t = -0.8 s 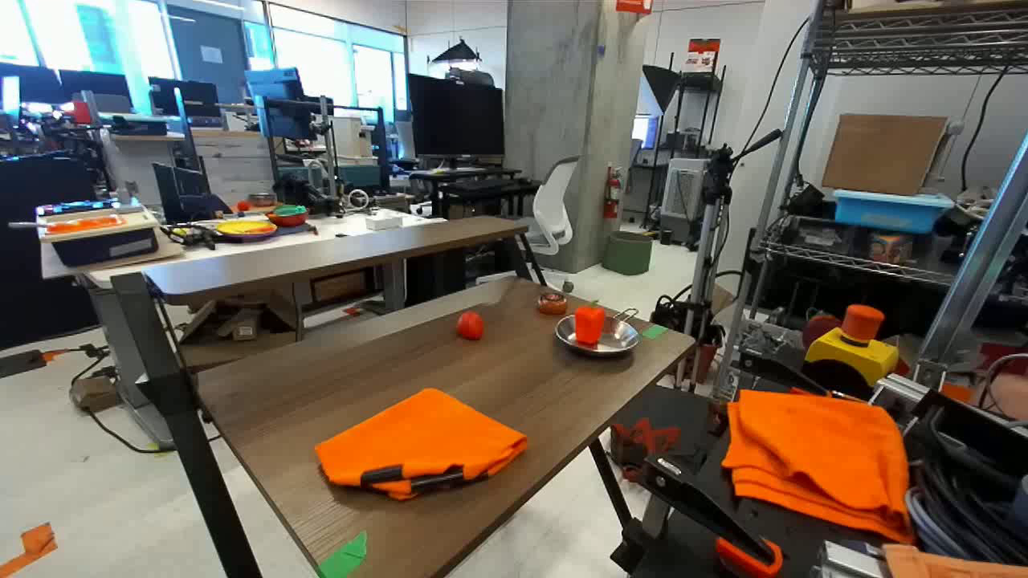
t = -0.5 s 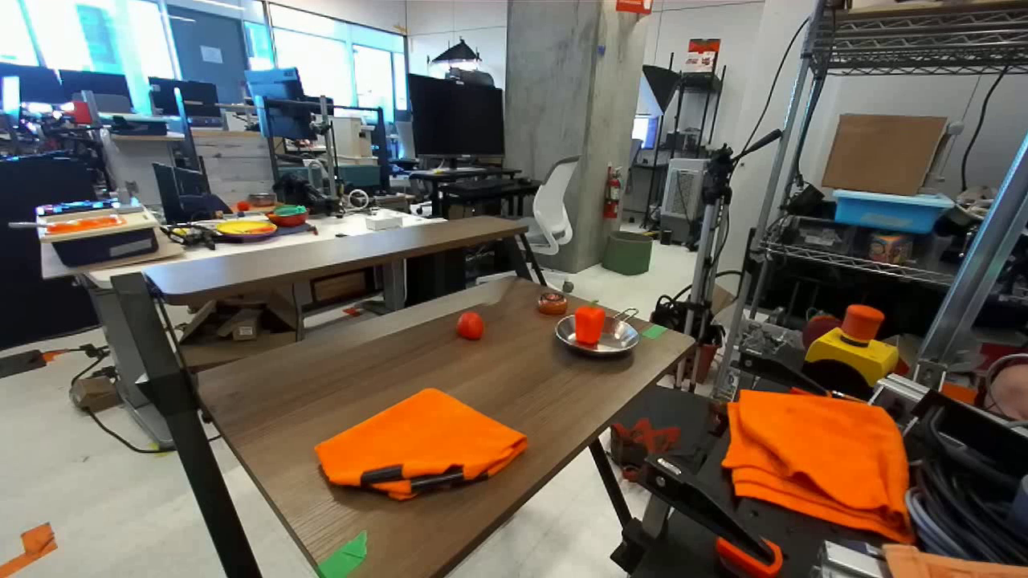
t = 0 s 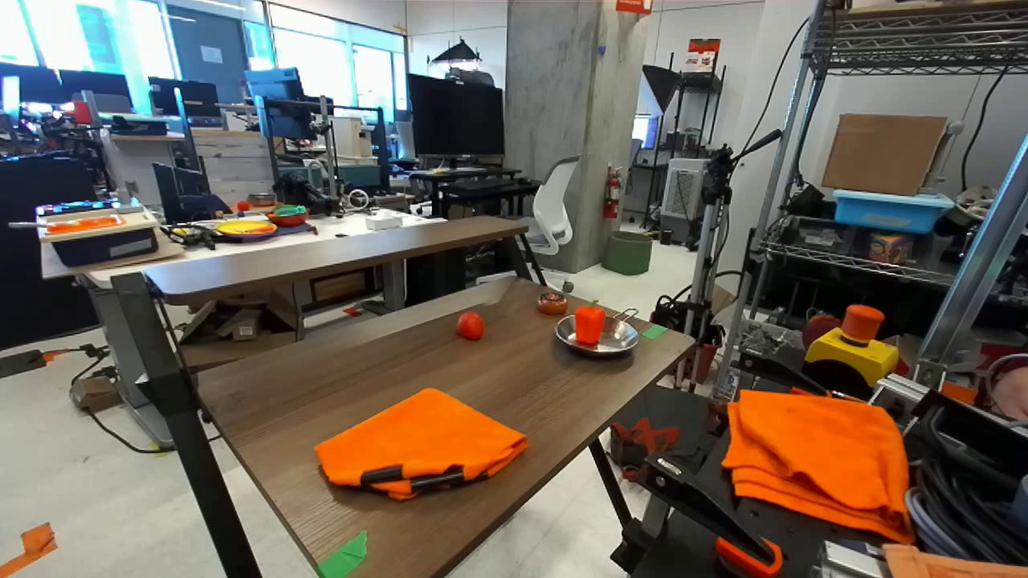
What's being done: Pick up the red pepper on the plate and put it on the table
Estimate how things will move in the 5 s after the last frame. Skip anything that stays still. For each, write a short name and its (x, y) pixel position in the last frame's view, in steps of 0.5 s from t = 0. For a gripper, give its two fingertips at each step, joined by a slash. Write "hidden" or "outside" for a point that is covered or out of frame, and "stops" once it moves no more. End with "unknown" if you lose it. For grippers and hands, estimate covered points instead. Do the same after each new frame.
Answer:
red bell pepper: (589, 324) (589, 324) (589, 324) (589, 324) (589, 324) (589, 324) (589, 324) (589, 324) (589, 324) (589, 322) (564, 291)
gripper: outside (908, 1)/outside (822, 70)/(780, 56) (736, 158)/(694, 156) (689, 202)/(647, 206) (666, 234)/(622, 240) (639, 260)/(594, 269) (622, 282)/(577, 294) (614, 300)/(570, 316) (601, 314)/(576, 325) (587, 286)/(561, 296)

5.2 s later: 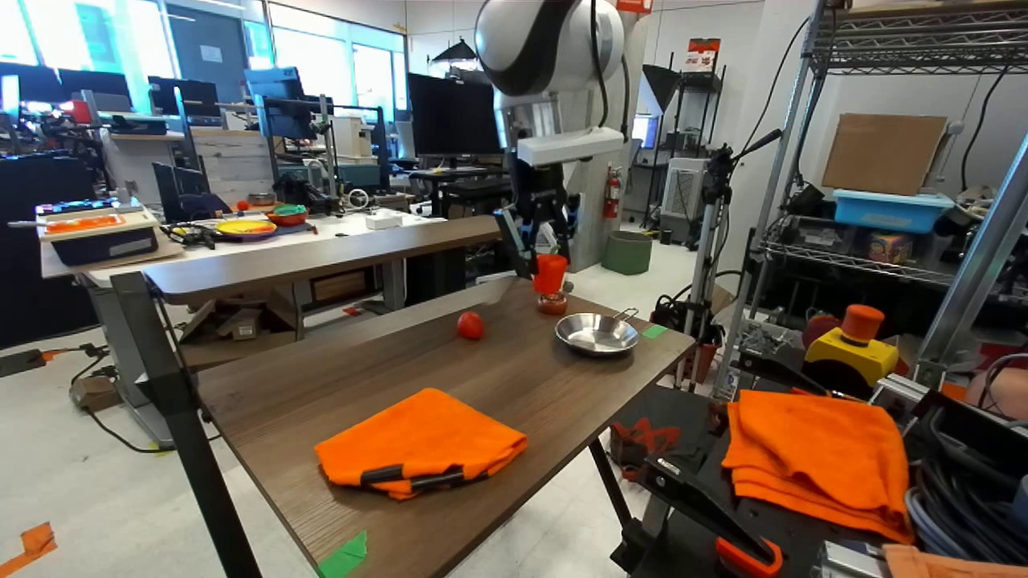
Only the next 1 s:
red bell pepper: (549, 273) (537, 311) (524, 350)
gripper: (564, 265)/(537, 274) (536, 286)/(505, 297) (539, 335)/(508, 349)

